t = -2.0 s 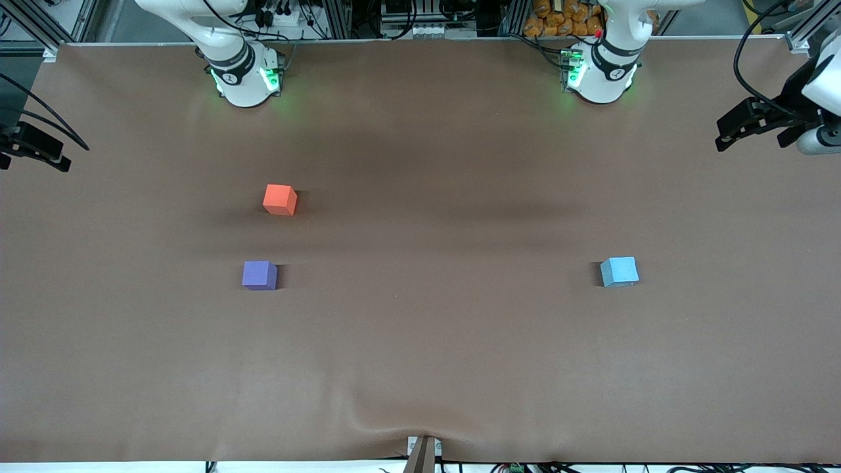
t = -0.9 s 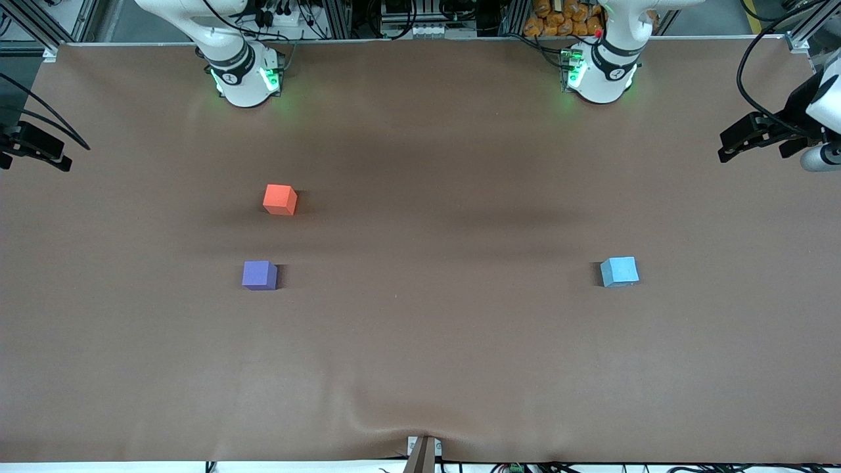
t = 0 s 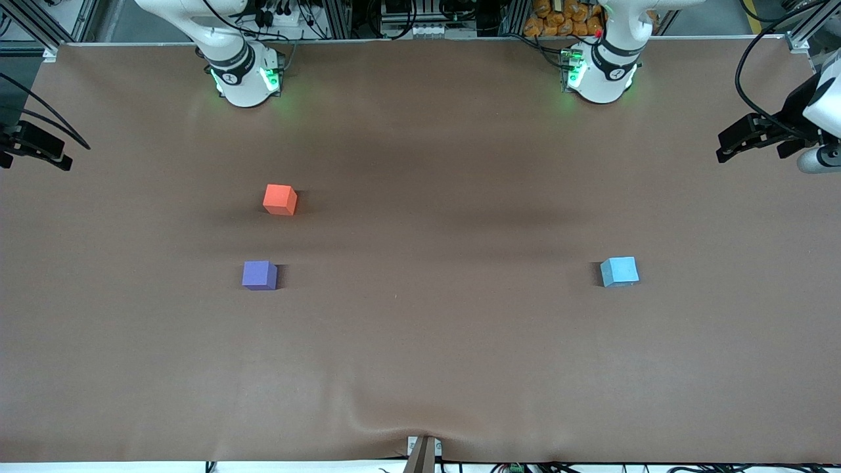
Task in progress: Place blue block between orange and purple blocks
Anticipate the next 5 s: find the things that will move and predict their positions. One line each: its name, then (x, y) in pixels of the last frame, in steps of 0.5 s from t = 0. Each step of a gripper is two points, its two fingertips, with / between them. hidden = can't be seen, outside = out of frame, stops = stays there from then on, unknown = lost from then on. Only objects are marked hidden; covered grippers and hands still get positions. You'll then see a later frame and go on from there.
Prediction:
robot's left gripper: (721, 158)/(777, 153) (720, 158)/(776, 153) (711, 166)/(765, 161) (694, 192)/(745, 188) (677, 213)/(724, 209) (663, 223)/(708, 219) (652, 229)/(695, 226) (632, 249)/(672, 247) (616, 266)/(653, 265) (603, 271)/(638, 269) (602, 270)/(636, 267)

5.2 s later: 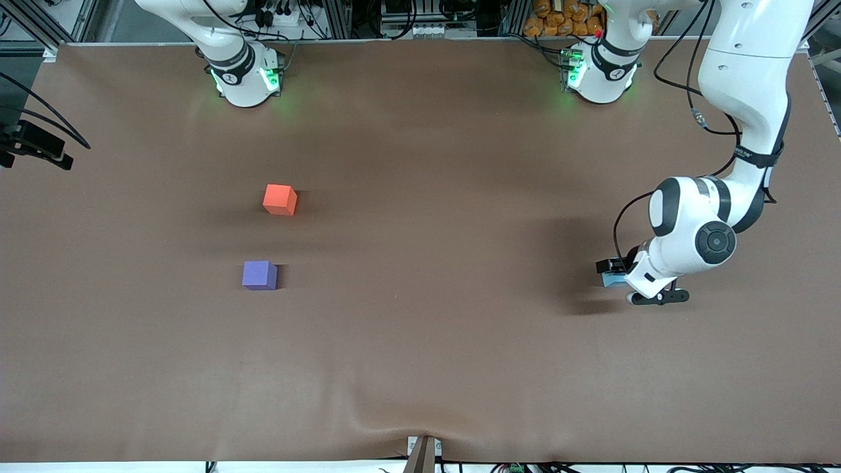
light blue block: (619, 271) (614, 272) hidden (392, 240) (380, 231) (376, 225) stops
robot's left gripper: (602, 270)/(635, 268) (600, 272)/(622, 270) (508, 267)/(531, 267) (396, 240)/(419, 241) (362, 221)/(384, 222) (357, 219)/(390, 220) (408, 236)/(453, 232) (593, 216)/(644, 203) (688, 177)/(738, 163) (720, 156)/(771, 145) (741, 149)/(797, 143)
robot's right gripper: (14, 163)/(69, 165) (14, 163)/(69, 165) (14, 163)/(69, 165) (15, 163)/(69, 165) (14, 163)/(68, 165) (15, 163)/(69, 165) (63, 188)/(112, 188) (156, 210)/(199, 206) (281, 227)/(320, 229) (338, 226)/(373, 226) (353, 225)/(387, 225)

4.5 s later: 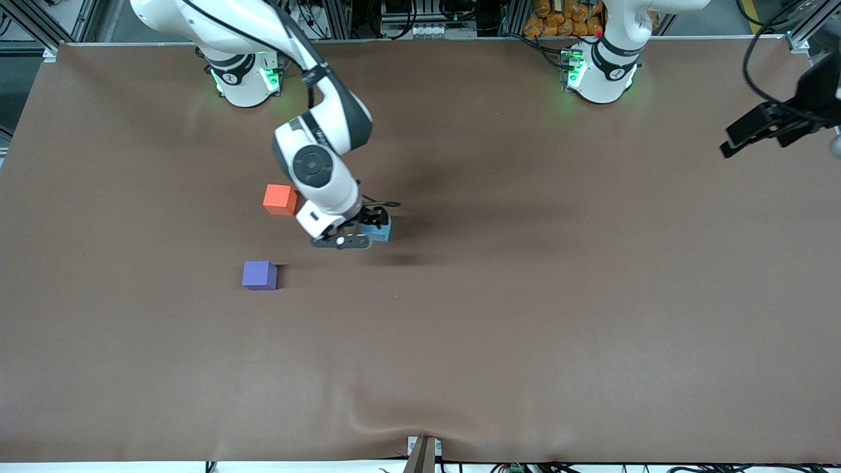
light blue block: (376, 225) (373, 228) (369, 230) (352, 232) (292, 230) (266, 232) (261, 234) (262, 236) (266, 236) (270, 235) (273, 234)
robot's left gripper: (724, 154)/(775, 144) (740, 148)/(796, 143) (719, 148)/(777, 145) (728, 150)/(785, 145) (739, 151)/(796, 144) (734, 146)/(790, 139) (730, 145)/(786, 140) (733, 145)/(788, 139) (734, 145)/(789, 139) stops
robot's right gripper: (341, 226)/(376, 226) (354, 225)/(388, 225) (356, 223)/(388, 224) (348, 223)/(369, 227) (272, 228)/(294, 230) (250, 233)/(270, 233) (247, 232)/(267, 233) (250, 234)/(270, 235) (255, 234)/(274, 235) stops

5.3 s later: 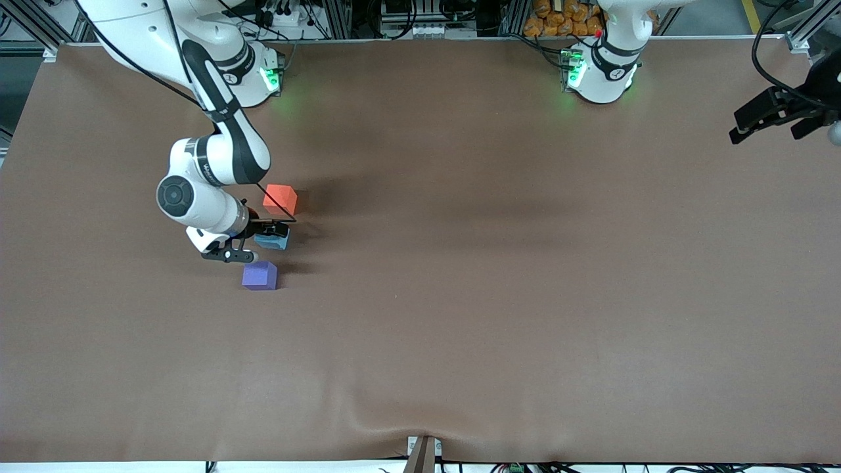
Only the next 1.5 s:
robot's left gripper: (735, 140)/(791, 134) (729, 134)/(786, 129) (731, 125)/(789, 120) (728, 121)/(787, 117)
robot's right gripper: (251, 231)/(282, 234) (217, 244)/(255, 243) (122, 233)/(168, 228) (75, 199)/(126, 195)

